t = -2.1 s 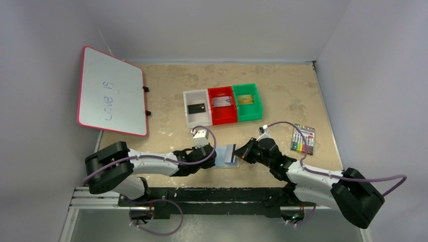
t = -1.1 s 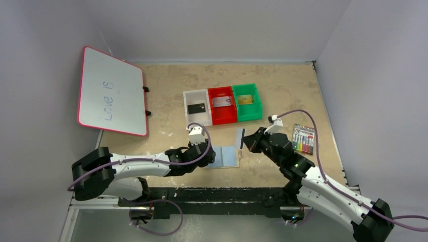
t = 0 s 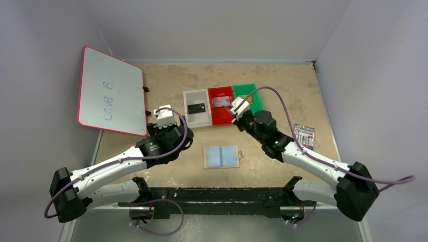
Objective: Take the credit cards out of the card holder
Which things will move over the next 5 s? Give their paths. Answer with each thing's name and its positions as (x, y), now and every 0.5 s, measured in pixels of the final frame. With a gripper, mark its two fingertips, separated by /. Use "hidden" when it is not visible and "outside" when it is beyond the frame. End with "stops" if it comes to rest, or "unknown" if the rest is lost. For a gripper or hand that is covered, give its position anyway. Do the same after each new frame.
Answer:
silver card with black stripe: (229, 110) (222, 105) hidden hidden hidden hidden hidden (223, 102) stops
robot's left gripper: (162, 131)/(181, 126) (146, 125)/(165, 117) (144, 127)/(163, 119) (138, 127)/(157, 119) stops
robot's right gripper: (232, 111)/(232, 111) (226, 99)/(226, 99) (224, 96)/(224, 96) (222, 97)/(222, 97) (221, 95)/(221, 95) (220, 99)/(220, 96) (217, 97)/(218, 91) (217, 89)/(220, 87) (220, 103)/(220, 103) stops

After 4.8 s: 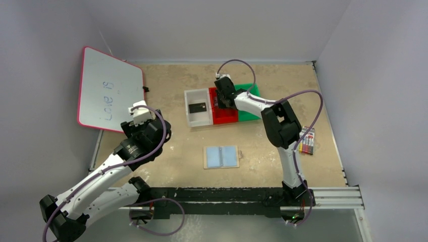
light blue card holder: (221, 157) (221, 157) (221, 157) hidden hidden hidden (233, 161) (241, 165) (235, 161) (231, 159) (230, 158)
robot's left gripper: (135, 128)/(155, 120) (136, 128)/(156, 120) (128, 129)/(147, 118) (119, 132)/(137, 118) (120, 132)/(139, 119) stops
robot's right gripper: (221, 102)/(222, 101) (216, 98)/(222, 96) (205, 137)/(216, 135) (205, 156)/(215, 154) (208, 155)/(209, 155) (212, 154)/(212, 154) (229, 159)/(229, 159) (227, 160)/(238, 162) (222, 154)/(224, 154) (216, 158)/(224, 155) (214, 160)/(228, 157)

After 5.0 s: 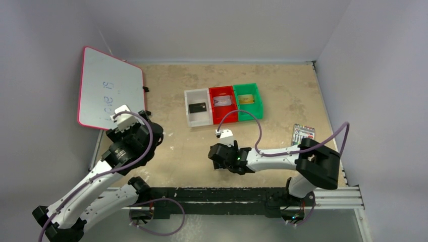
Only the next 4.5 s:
light blue card holder: (230, 158) (228, 158) (226, 158) (224, 158) (223, 158) (222, 157) stops
robot's left gripper: (123, 131)/(142, 120) (123, 131)/(142, 120) (123, 131)/(142, 120) (123, 131)/(142, 120) (128, 131)/(147, 120) (183, 143)/(195, 139) (201, 157)/(211, 155) (203, 158)/(210, 156) (192, 148)/(201, 145) (154, 128)/(171, 119)
robot's right gripper: (214, 160)/(228, 157) (215, 158)/(219, 157) (220, 156)/(220, 156) (215, 154)/(223, 152) (223, 157)/(234, 157) (225, 155)/(236, 155) (223, 157)/(227, 157) (218, 153)/(223, 153) (233, 143)/(246, 146) (250, 125)/(269, 128)

